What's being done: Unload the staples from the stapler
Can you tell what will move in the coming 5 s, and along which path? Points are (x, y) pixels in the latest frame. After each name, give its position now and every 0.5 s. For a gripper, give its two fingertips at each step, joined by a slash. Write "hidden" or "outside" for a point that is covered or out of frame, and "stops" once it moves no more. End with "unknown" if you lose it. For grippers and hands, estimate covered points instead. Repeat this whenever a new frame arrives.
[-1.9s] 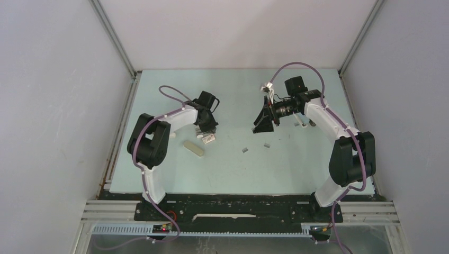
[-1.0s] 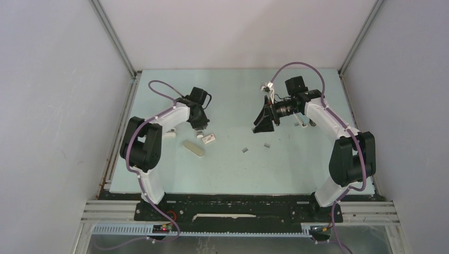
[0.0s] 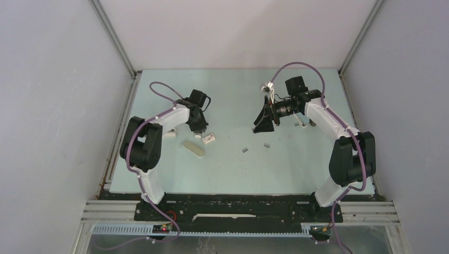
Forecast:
open staple tray: (198, 133) (197, 133) (197, 134) (198, 134) (198, 133) (206, 132) (217, 132) (222, 132) stops
grey staple strip: hidden (196, 132) (196, 132) hidden hidden hidden hidden hidden (221, 131) stops
robot's left gripper: (202, 132)/(203, 131) (193, 131)/(198, 129) (197, 129)/(201, 127) (199, 135)/(202, 133) (200, 134)/(201, 133) (208, 132)/(208, 132) (224, 133)/(224, 133) (230, 134)/(232, 134) (221, 121)/(222, 121) (222, 129)/(222, 129) (220, 130)/(222, 130)

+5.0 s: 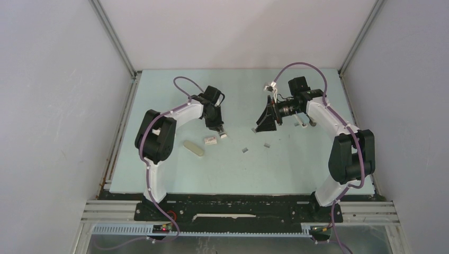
open staple tray: (222, 132) (222, 132) (222, 132) (222, 132) (224, 133) (229, 135) (232, 136) stops
grey staple strip: (221, 131) (221, 131) (221, 131) (221, 131) (224, 131) (230, 133) (233, 134) stops
robot's left gripper: (220, 130)/(222, 130) (220, 129)/(223, 129) (217, 126)/(221, 125) (217, 132)/(220, 132) (221, 133)/(221, 133) (228, 131)/(228, 131) (229, 132)/(229, 132) (233, 133)/(233, 133) (235, 132)/(235, 132) (208, 112)/(224, 116) (186, 129)/(204, 126)
robot's right gripper: (256, 129)/(257, 123) (256, 129)/(257, 123) (256, 130)/(257, 123) (257, 130)/(257, 123) (257, 130)/(258, 123) (257, 130)/(258, 123) (257, 130)/(258, 123) (257, 130)/(258, 123) (257, 130)/(258, 123) (241, 132)/(242, 126) (234, 134)/(234, 132)

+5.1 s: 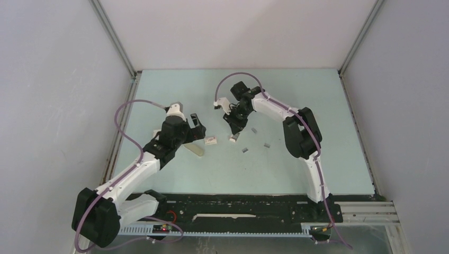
robot's left gripper: (186, 132)/(204, 128) (190, 129)/(207, 125) (192, 128)/(208, 123) (193, 128)/(210, 123) stops

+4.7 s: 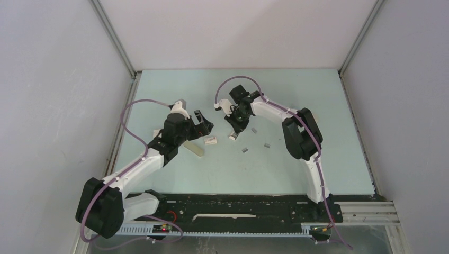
robot's left gripper: (196, 129)/(212, 124) (196, 129)/(212, 125) (195, 129)/(211, 124) (204, 128)/(217, 122) (223, 137)/(234, 131) (226, 142)/(235, 138) (225, 139)/(234, 135) (222, 132)/(231, 128) (202, 121)/(217, 118) (189, 120)/(205, 113) (194, 128)/(209, 122)
robot's right gripper: (237, 132)/(237, 132) (238, 131)/(238, 130) (238, 127)/(240, 125) (246, 138)/(247, 135) (253, 141)/(254, 138) (255, 139)/(256, 136) (256, 139)/(257, 136) (266, 147)/(268, 144) (267, 144)/(269, 141) (260, 141)/(262, 139) (233, 125)/(234, 124)

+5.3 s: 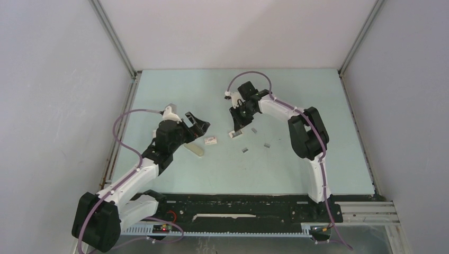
grey staple strip: (238, 132) (238, 132) (238, 132) (239, 132) (239, 131) (239, 131) (237, 128) (236, 126) (236, 122) (235, 115) (235, 111)
robot's left gripper: (195, 130)/(208, 123) (196, 130)/(209, 123) (196, 130)/(209, 123) (195, 132)/(209, 125) (195, 132)/(209, 125) (195, 132)/(209, 125) (195, 132)/(209, 125) (196, 130)/(210, 124) (211, 124)/(220, 119) (233, 122)/(237, 116) (237, 116)/(238, 111)
robot's right gripper: (236, 131)/(237, 130) (238, 131)/(239, 130) (238, 132)/(239, 131) (238, 131)/(238, 131) (238, 130)/(238, 130) (238, 129)/(238, 129) (239, 129)/(239, 129) (234, 126)/(234, 126) (236, 118)/(236, 118) (236, 111)/(236, 111) (235, 108)/(235, 108)

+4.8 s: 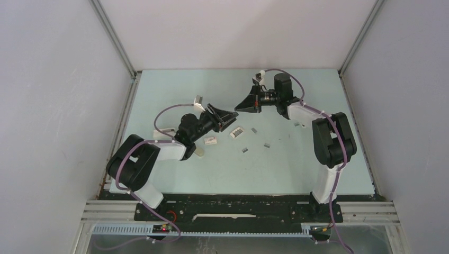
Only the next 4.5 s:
grey staple strip: (235, 111) (235, 111) (235, 110) (235, 112) (234, 116) (232, 127) (225, 148) (223, 155) stops
robot's left gripper: (236, 118)/(238, 113) (238, 114)/(238, 112) (238, 113)/(239, 112) (238, 113)/(238, 112) (233, 118)/(233, 117) (234, 127)/(235, 126) (223, 149)/(224, 148) (222, 157)/(223, 156) (218, 158)/(224, 157) (216, 157)/(222, 156)
robot's right gripper: (235, 109)/(235, 109) (235, 108)/(235, 108) (235, 108)/(235, 108) (235, 107)/(236, 108) (244, 109)/(245, 109) (259, 113)/(260, 114) (261, 115)/(262, 115) stops

